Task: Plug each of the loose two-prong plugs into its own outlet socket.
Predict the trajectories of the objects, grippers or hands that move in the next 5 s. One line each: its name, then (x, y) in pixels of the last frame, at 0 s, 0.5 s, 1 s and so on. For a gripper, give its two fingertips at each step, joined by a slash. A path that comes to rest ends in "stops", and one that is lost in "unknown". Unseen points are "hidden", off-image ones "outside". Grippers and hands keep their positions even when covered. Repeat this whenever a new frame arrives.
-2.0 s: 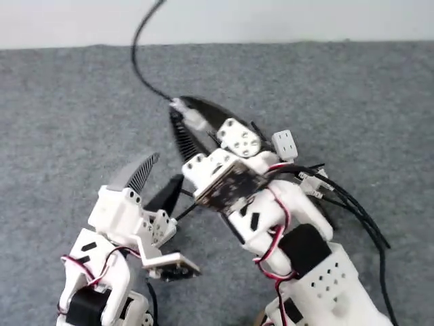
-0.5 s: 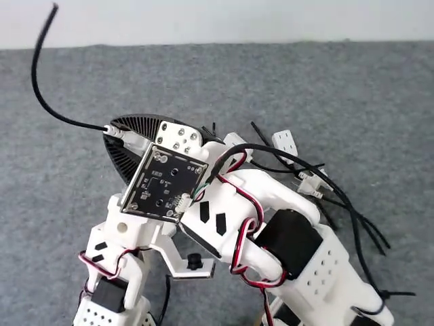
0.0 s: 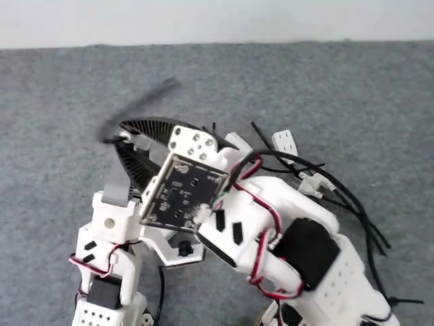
white two-prong plug with black cord: (134, 120) (193, 153) hidden (224, 257) stops
left gripper: (125, 137)/(137, 144) (127, 132)/(138, 136) (89, 130)/(105, 129) (64, 139)/(91, 143) (64, 164)/(102, 170) (91, 176)/(132, 182) (100, 182)/(144, 190) (100, 181)/(144, 187) stops
right gripper: (114, 141)/(120, 124) (131, 151)/(137, 139) (162, 133)/(167, 127) (191, 153)/(197, 147) (221, 183)/(227, 179) (229, 214)/(237, 210) (209, 246)/(218, 240) (212, 250)/(226, 244) (214, 254)/(233, 248) (215, 254)/(237, 250) (217, 253)/(241, 252)

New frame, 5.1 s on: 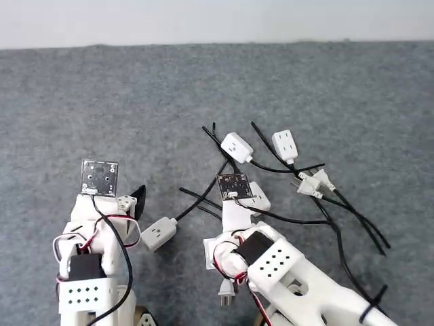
white two-prong plug with black cord: (224, 257) (224, 256) (224, 255) (224, 256) (231, 238) (256, 206) (283, 206) (297, 199) (301, 181) stops
right gripper: (217, 253)/(242, 252) (222, 256)/(243, 255) (227, 258)/(242, 258) (228, 258)/(236, 258) (235, 241)/(242, 241) (260, 210)/(268, 210) (284, 206)/(293, 206) (291, 219)/(302, 218) (288, 222)/(305, 221) (285, 216)/(309, 217) (274, 212)/(310, 217)

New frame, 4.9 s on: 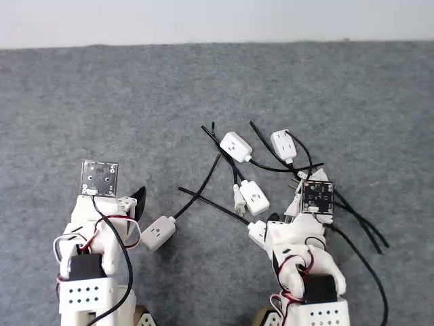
white two-prong plug with black cord: (301, 182) (301, 182) (301, 182) (301, 182) (300, 182) (297, 180) (292, 178) (292, 158) (290, 123) (255, 126) (219, 128)
left gripper: (101, 180)/(145, 186) (101, 180)/(145, 186) (101, 180)/(145, 186) (101, 180)/(145, 186) (101, 180)/(145, 186) (101, 180)/(145, 186) (101, 180)/(145, 186) (101, 180)/(145, 186) (106, 179)/(149, 187) (130, 175)/(171, 190) (154, 171)/(192, 194)
right gripper: (274, 213)/(309, 218) (276, 209)/(312, 215) (279, 206)/(313, 211) (275, 208)/(308, 212) (278, 202)/(307, 206) (282, 195)/(305, 199) (284, 192)/(299, 196) (287, 175)/(297, 177) (285, 144)/(295, 145) (255, 150)/(267, 149) (225, 156)/(238, 153)

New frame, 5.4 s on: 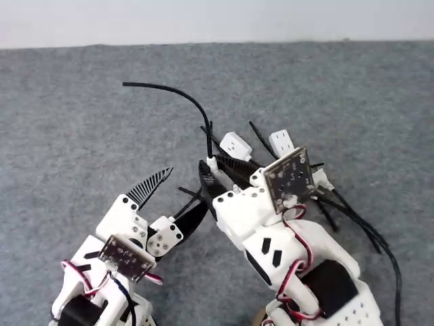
white two-prong plug with black cord: (191, 130) (186, 137) (181, 143) (189, 168) (209, 215) (221, 221) (239, 251) stops
left gripper: (173, 167)/(210, 197) (176, 172)/(213, 203) (179, 178)/(216, 210) (179, 178)/(214, 209) (173, 172)/(208, 199) (173, 173)/(208, 198) (144, 156)/(186, 169) (137, 152)/(178, 162) (137, 177)/(173, 190) (138, 211)/(172, 227) (138, 214)/(172, 232)
right gripper: (201, 161)/(215, 156) (198, 169)/(211, 163) (194, 176)/(208, 171) (195, 183)/(206, 177) (197, 187)/(205, 182) (205, 185)/(211, 181) (226, 173)/(233, 170) (243, 192)/(250, 190) (266, 194)/(273, 193) (269, 191)/(276, 190) (270, 203)/(277, 202)

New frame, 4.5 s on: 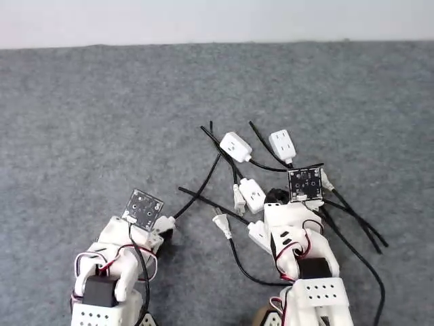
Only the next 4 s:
right gripper: (269, 191)/(276, 190) (270, 203)/(277, 202) (270, 206)/(277, 205) (272, 214)/(279, 212) (274, 222)/(281, 221) (277, 231)/(284, 230) stops

